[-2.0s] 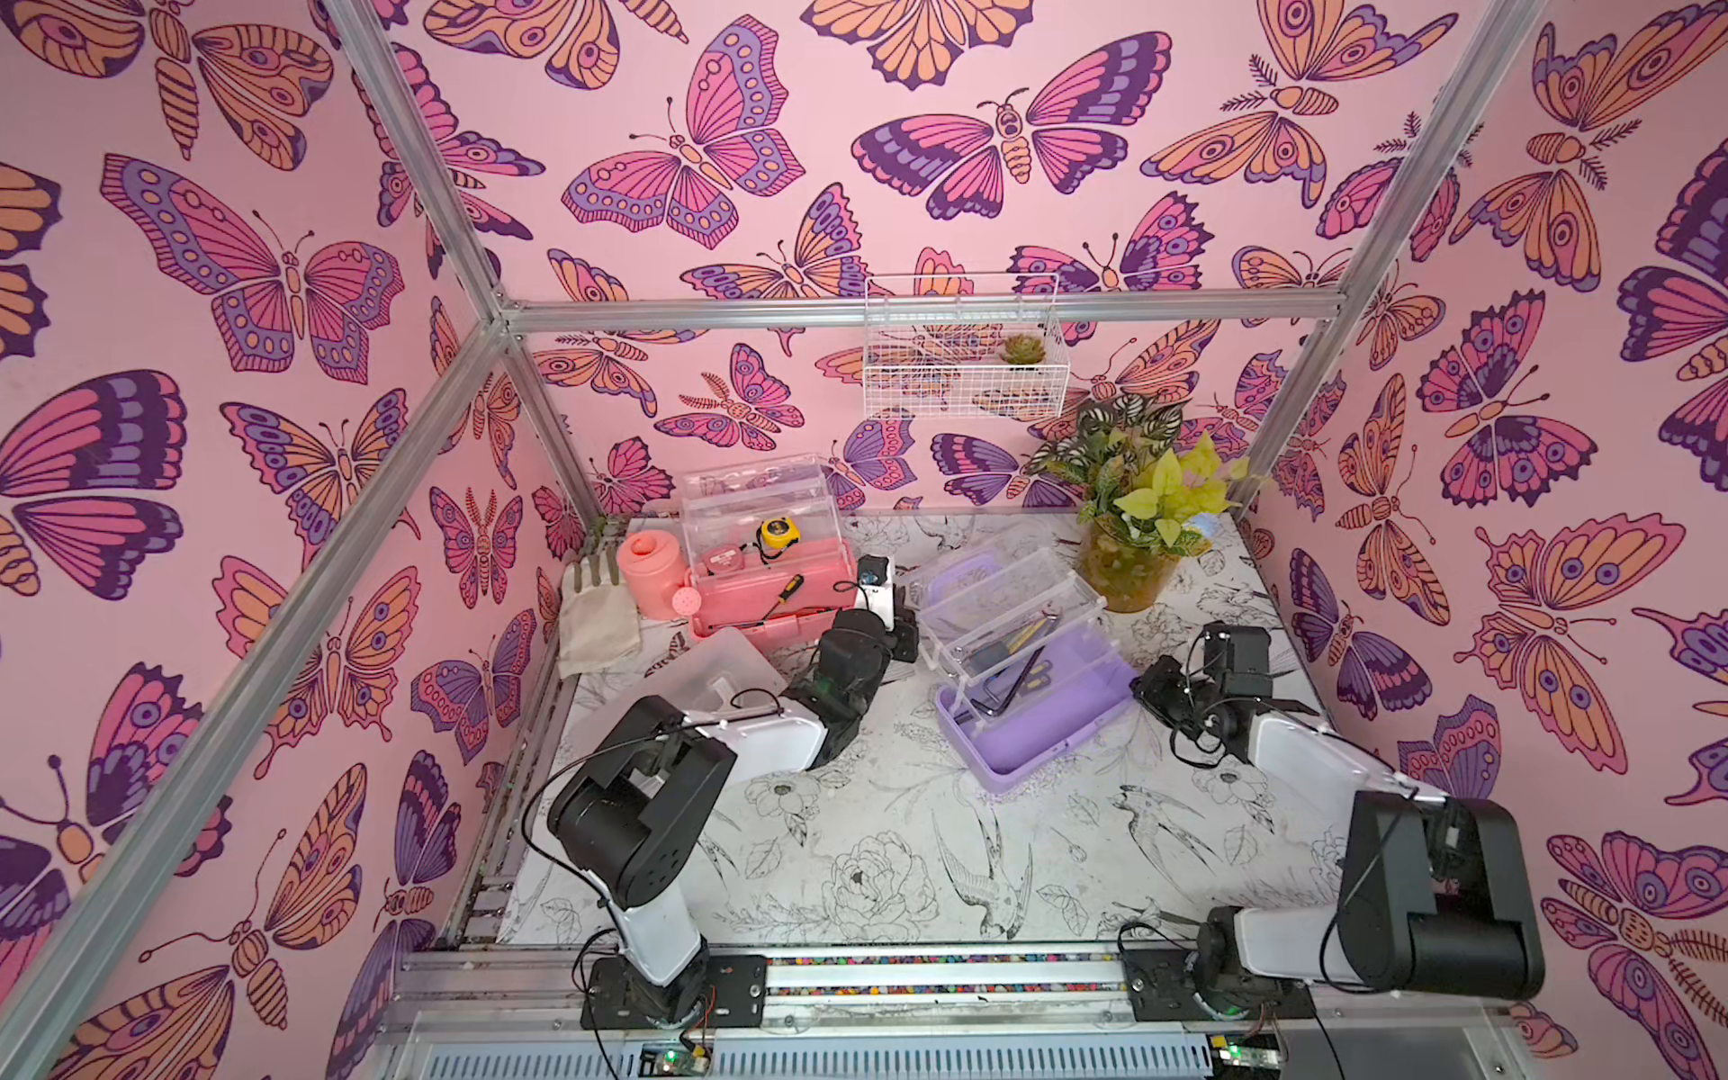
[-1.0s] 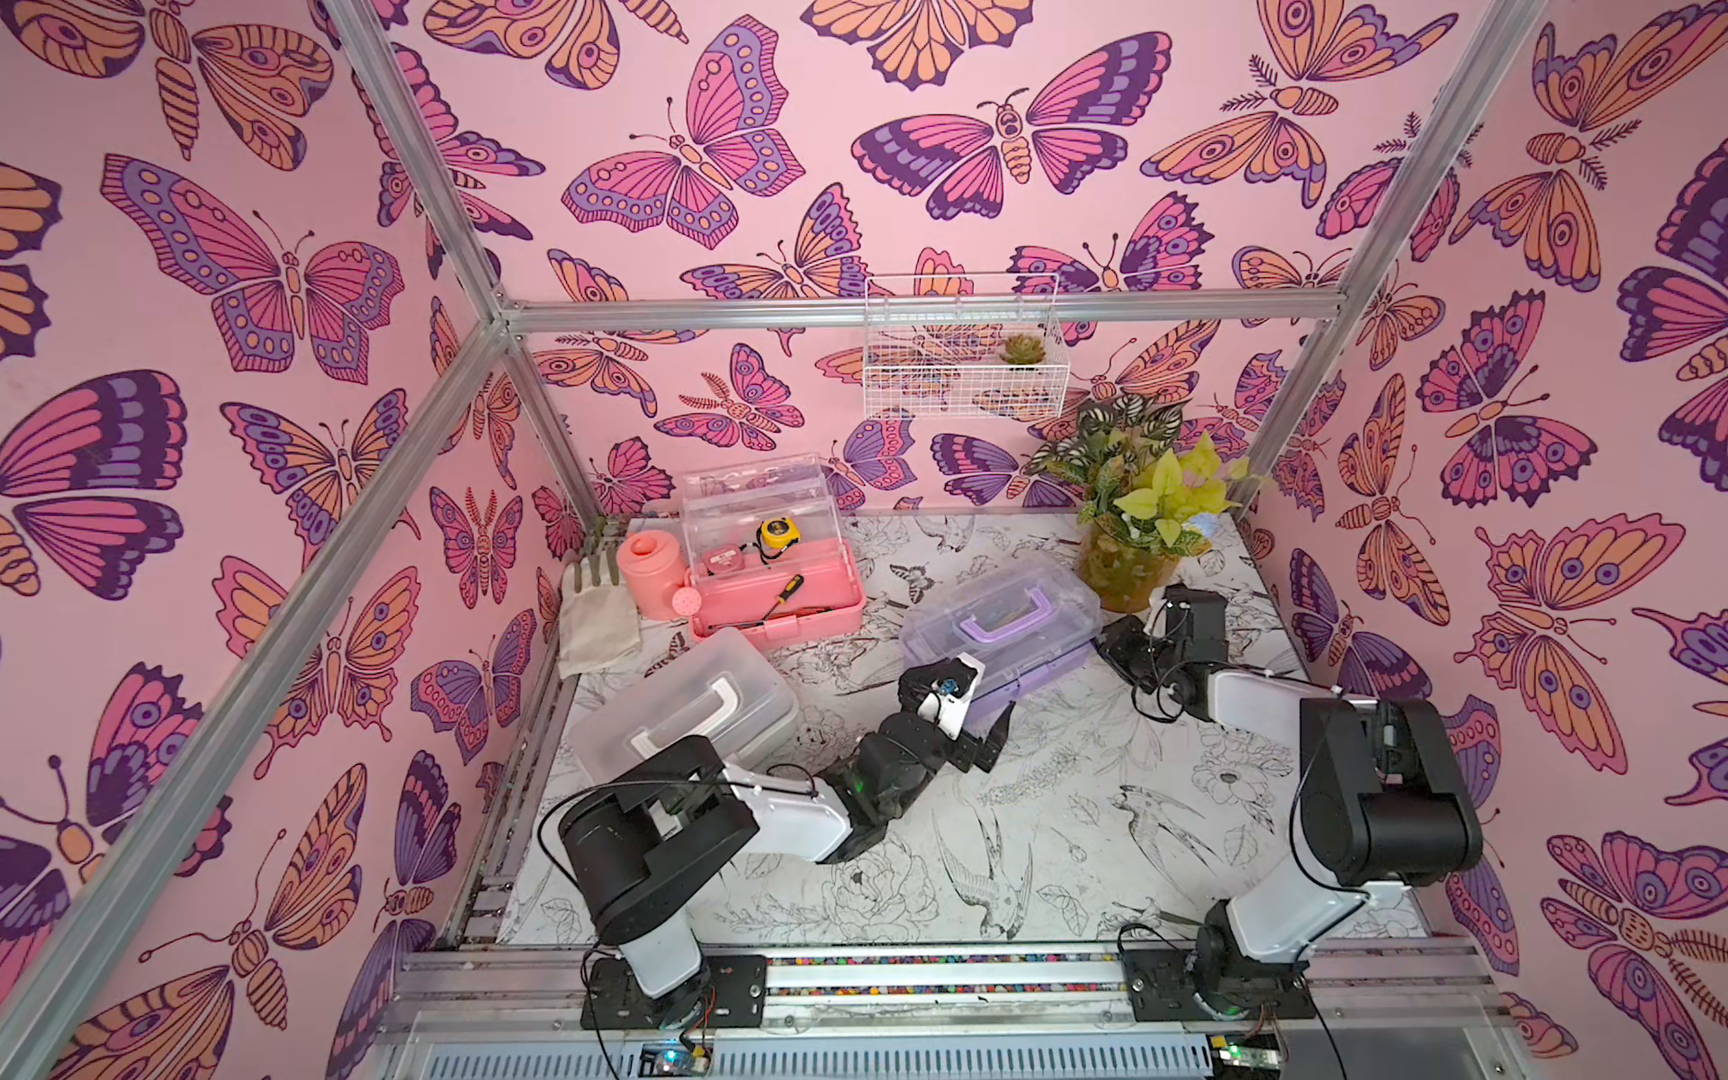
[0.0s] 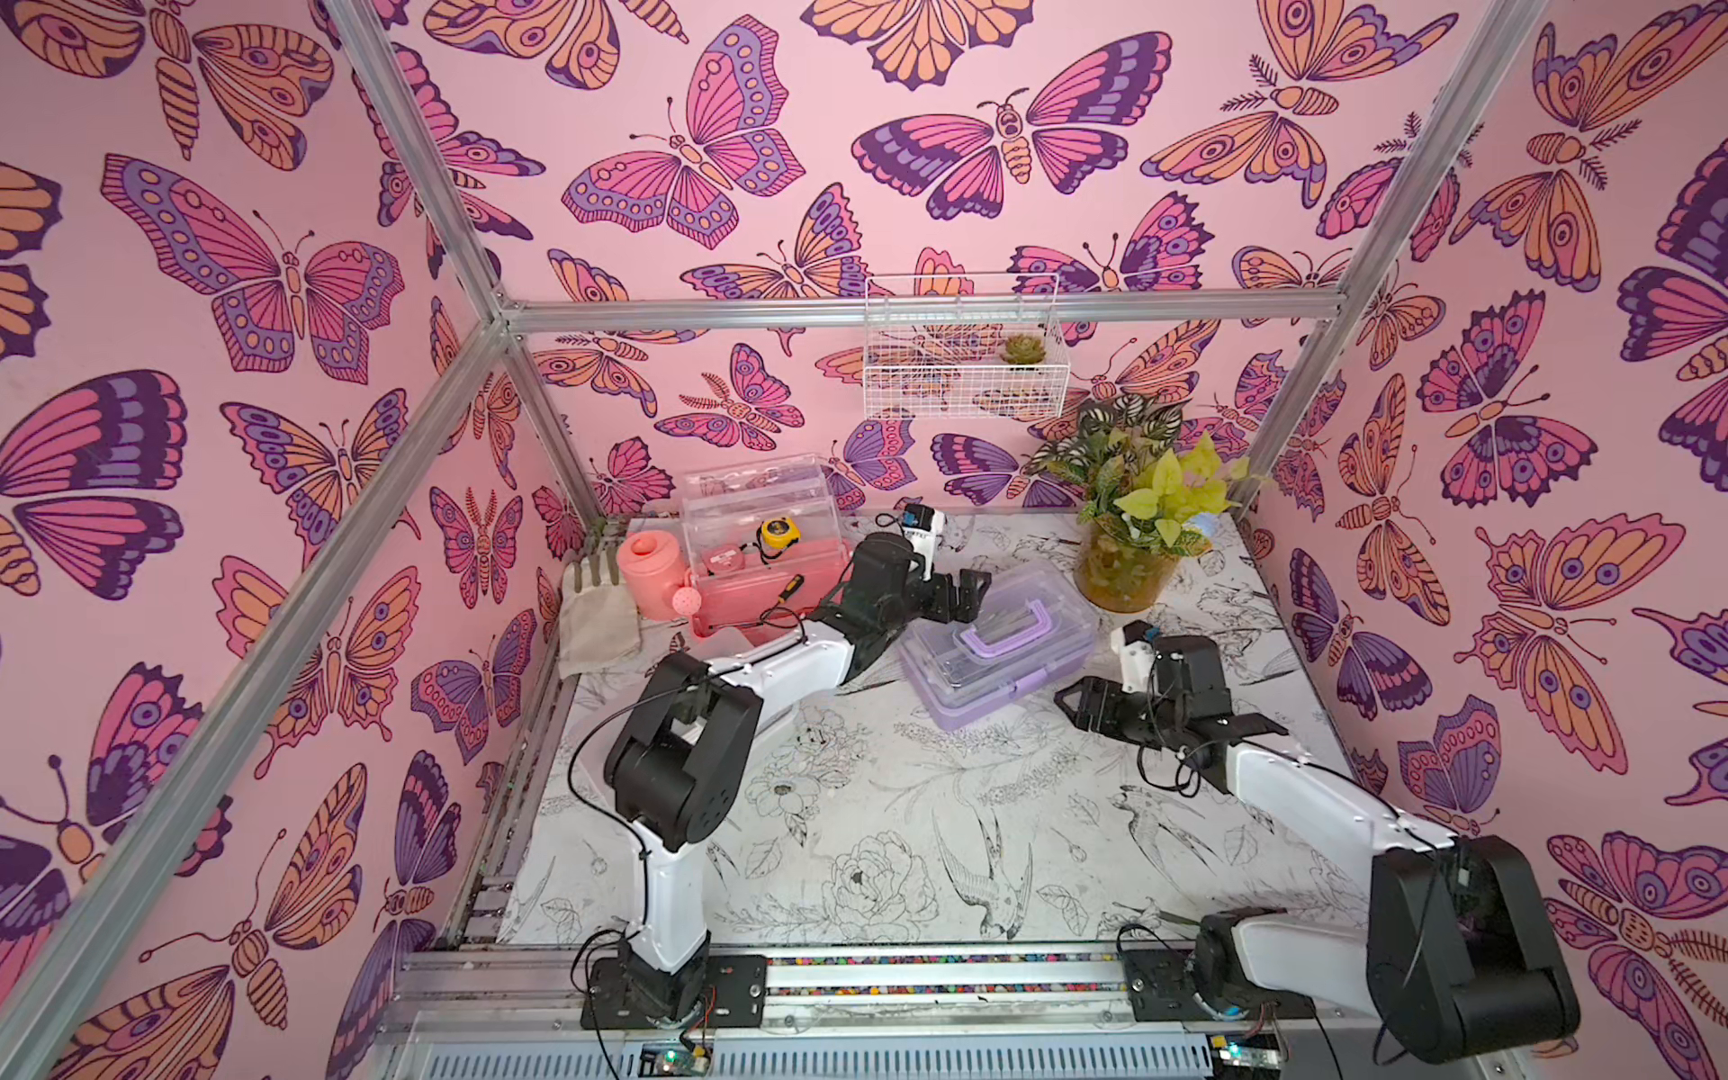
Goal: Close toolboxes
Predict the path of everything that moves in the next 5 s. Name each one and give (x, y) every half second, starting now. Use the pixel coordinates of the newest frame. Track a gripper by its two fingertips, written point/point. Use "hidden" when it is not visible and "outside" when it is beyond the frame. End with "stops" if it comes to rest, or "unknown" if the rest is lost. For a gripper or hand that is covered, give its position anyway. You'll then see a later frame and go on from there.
purple toolbox with clear lid: (999, 645) (996, 645) (994, 645) (973, 650) (953, 676) (950, 681) (953, 686) (958, 693) (964, 699) (946, 690) (942, 691)
robot's left gripper: (936, 567)/(991, 577) (952, 583)/(998, 587) (963, 584)/(1003, 585) (948, 587)/(980, 587) (924, 625)/(955, 623) (921, 628)/(954, 622) (918, 628)/(952, 623) (915, 632)/(950, 626) (914, 633)/(949, 628) (904, 628)/(941, 627) (904, 635)/(943, 642)
robot's right gripper: (1057, 698)/(1092, 708) (1009, 704)/(1045, 692) (1004, 699)/(1038, 685) (987, 707)/(1011, 692) (974, 735)/(1000, 713) (977, 734)/(998, 716) (981, 740)/(1002, 721) (987, 748)/(1009, 729) (991, 750)/(1012, 730) (971, 734)/(991, 715) (973, 738)/(994, 719)

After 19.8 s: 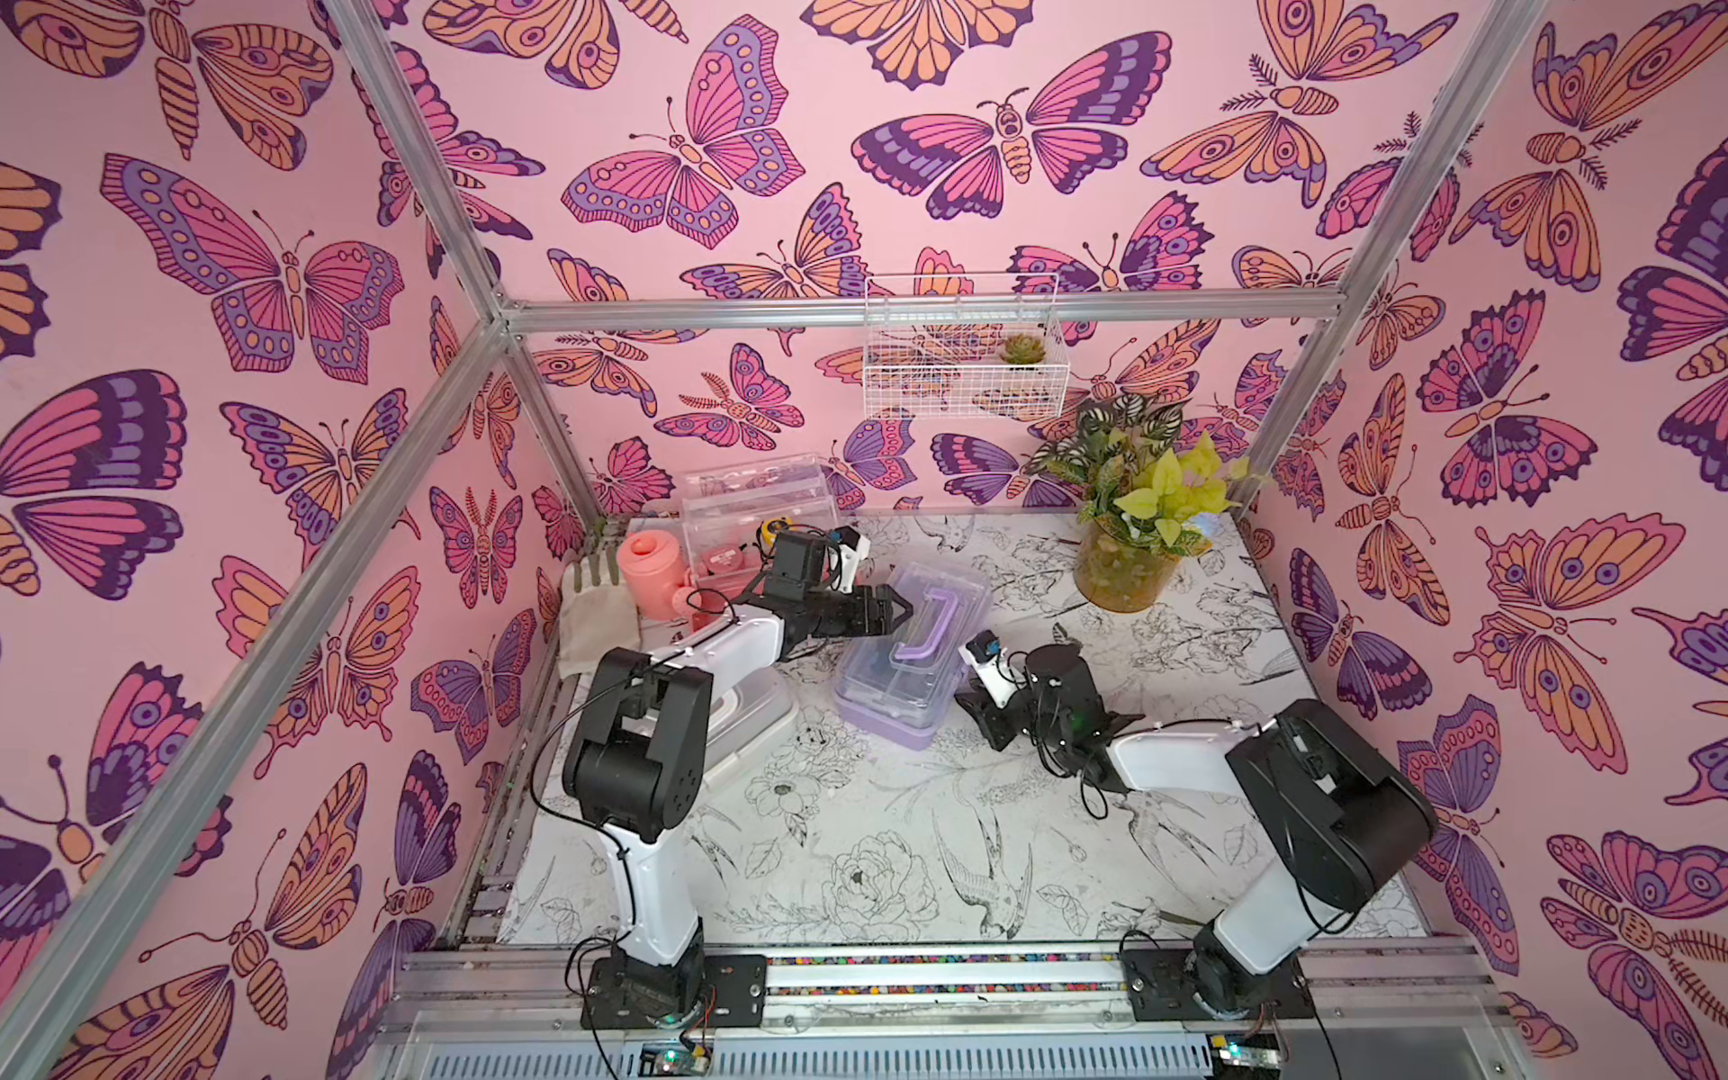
purple toolbox with clear lid: (913, 653) (913, 653) (911, 655) (905, 664) (895, 688) (886, 713) stops
robot's left gripper: (876, 615)/(913, 611) (874, 615)/(914, 611) (863, 617)/(911, 608) (867, 619)/(913, 609) (874, 634)/(919, 625) (864, 642)/(914, 632) (854, 665)/(902, 655) stops
robot's right gripper: (956, 699)/(969, 686) (967, 681)/(986, 668) (980, 579)/(1006, 578) (957, 570)/(977, 571) (949, 633)/(968, 631) (967, 734)/(995, 715) (921, 771)/(950, 739) (920, 760)/(947, 730) stops

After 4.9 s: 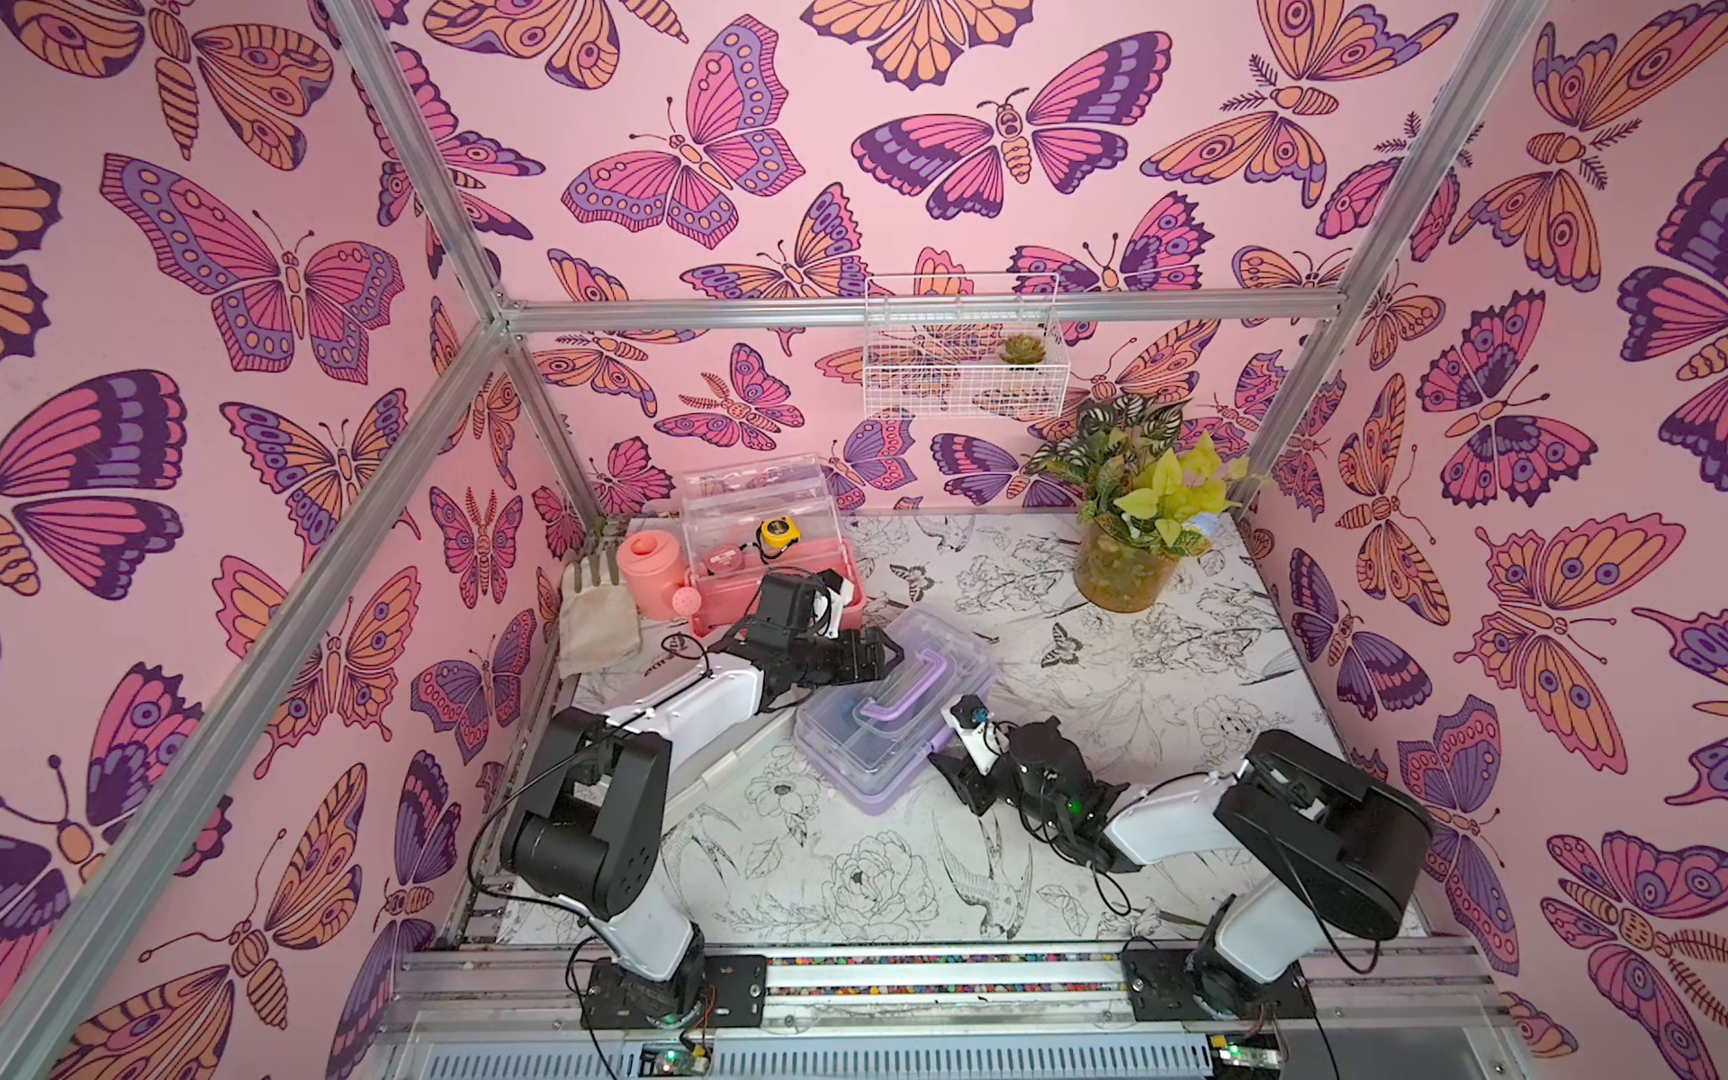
robot's right gripper: (930, 754)/(951, 732) (926, 739)/(948, 718) (939, 743)/(961, 723) (945, 751)/(967, 730) (947, 749)/(969, 729) (947, 747)/(969, 726) (939, 745)/(959, 724) (933, 748)/(960, 719) (956, 723)/(993, 705) (953, 717)/(977, 728) (939, 707)/(952, 721)

